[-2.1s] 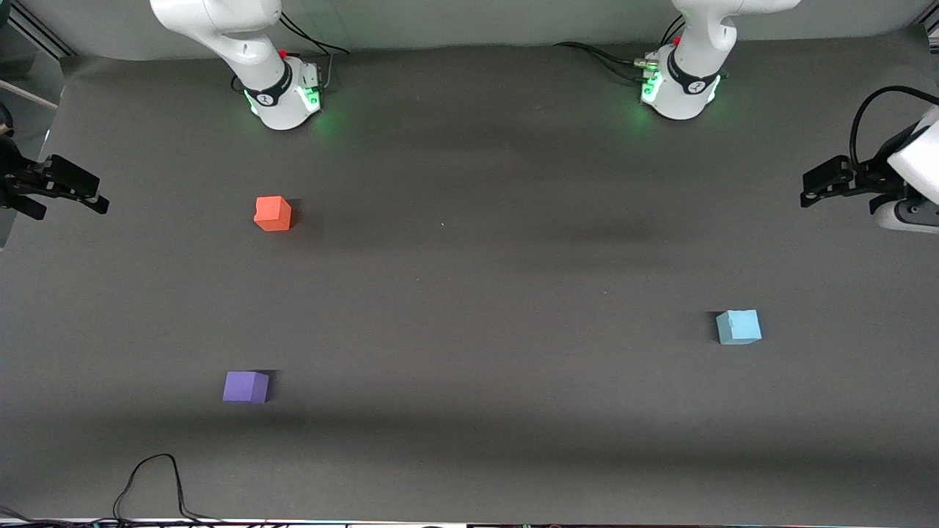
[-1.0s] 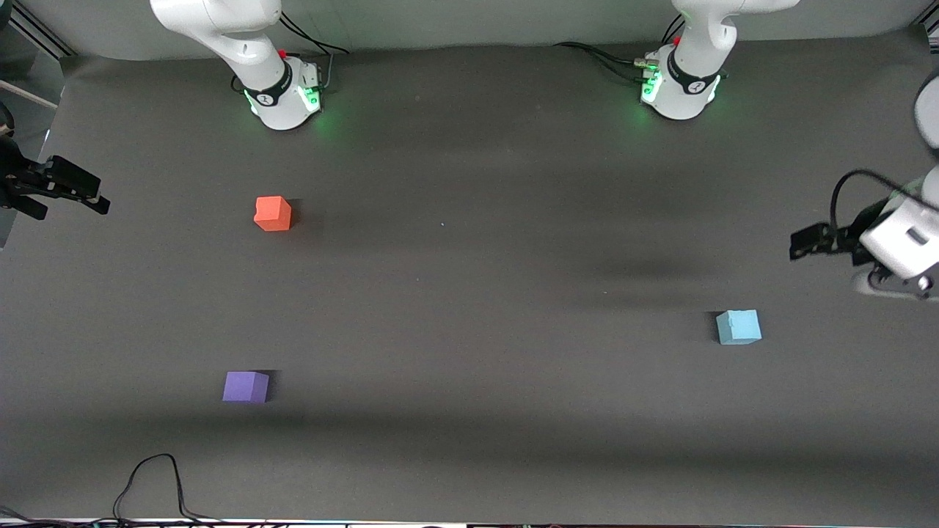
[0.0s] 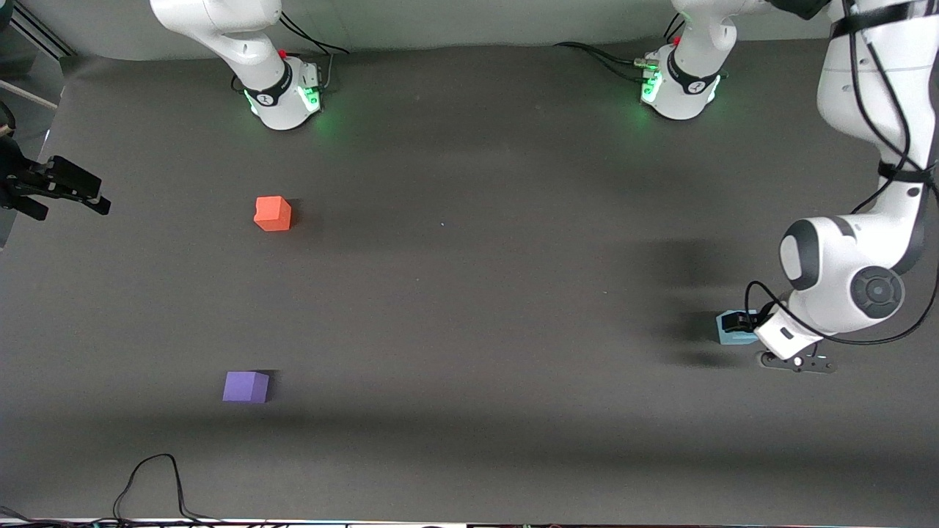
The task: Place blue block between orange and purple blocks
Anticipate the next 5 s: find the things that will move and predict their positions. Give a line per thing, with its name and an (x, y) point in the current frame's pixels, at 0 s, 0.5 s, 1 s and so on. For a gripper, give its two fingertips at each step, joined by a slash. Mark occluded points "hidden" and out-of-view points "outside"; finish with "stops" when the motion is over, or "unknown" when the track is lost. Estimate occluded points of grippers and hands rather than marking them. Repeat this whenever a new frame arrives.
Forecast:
light blue block: (738, 327) (738, 327) (752, 331) (764, 308) hidden (445, 232) hidden (428, 241) stops
robot's left gripper: (728, 328)/(771, 332) (723, 330)/(757, 333) (739, 335)/(765, 338) (736, 312)/(766, 313) (551, 285)/(580, 281) (422, 237)/(447, 236) (412, 238)/(434, 237) (408, 243)/(444, 242) (475, 277)/(521, 271) (685, 283)/(736, 282) (825, 241)/(888, 244)
robot's right gripper: (48, 215)/(106, 210) (52, 218)/(109, 213) (47, 225)/(105, 221) (44, 222)/(103, 216) (63, 241)/(119, 234) (54, 246)/(111, 239) (62, 248)/(118, 241) (52, 249)/(102, 245) (68, 234)/(117, 233) (221, 188)/(275, 188) (358, 134)/(413, 133)

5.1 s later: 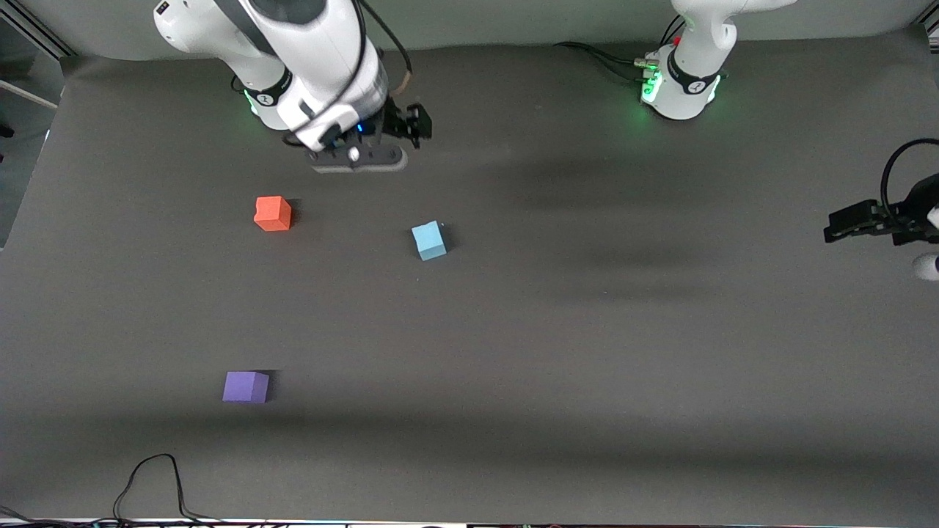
light blue block: (428, 241) (428, 241) (428, 241) (417, 237) (393, 230) (344, 221) (218, 209) (183, 227) (194, 258) (205, 290) (227, 299)
robot's left gripper: (829, 236)/(893, 239) (822, 223)/(887, 225) (806, 211)/(871, 216) (807, 210)/(873, 215) (803, 208)/(868, 213) stops
robot's right gripper: (362, 143)/(415, 142) (391, 204)/(434, 202) (406, 241)/(444, 239) (412, 243)/(448, 240) (415, 243)/(437, 242) (333, 200)/(361, 200) (230, 193)/(261, 193) (69, 212)/(98, 209) (118, 259)/(145, 258) (190, 293)/(213, 291) (224, 307)/(245, 304)

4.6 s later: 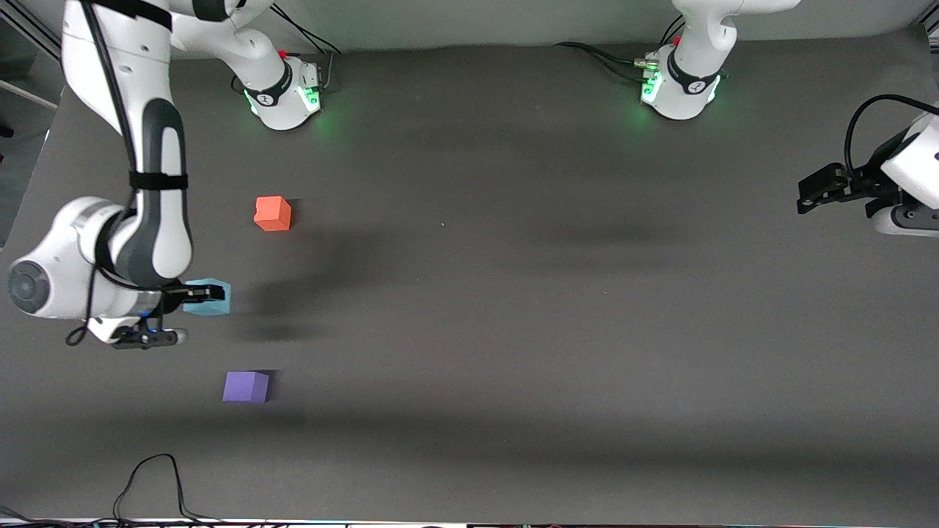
light blue block: (207, 296) (231, 300) (256, 303) stops
robot's right gripper: (199, 297)/(222, 295) (228, 308)/(249, 305) (250, 305)/(270, 303) (246, 304)/(278, 301) (206, 306)/(243, 302) (160, 288)/(202, 284) (134, 281)/(178, 278) (90, 273)/(137, 269) (65, 262)/(113, 258) (65, 262)/(113, 258) (58, 258)/(106, 254)

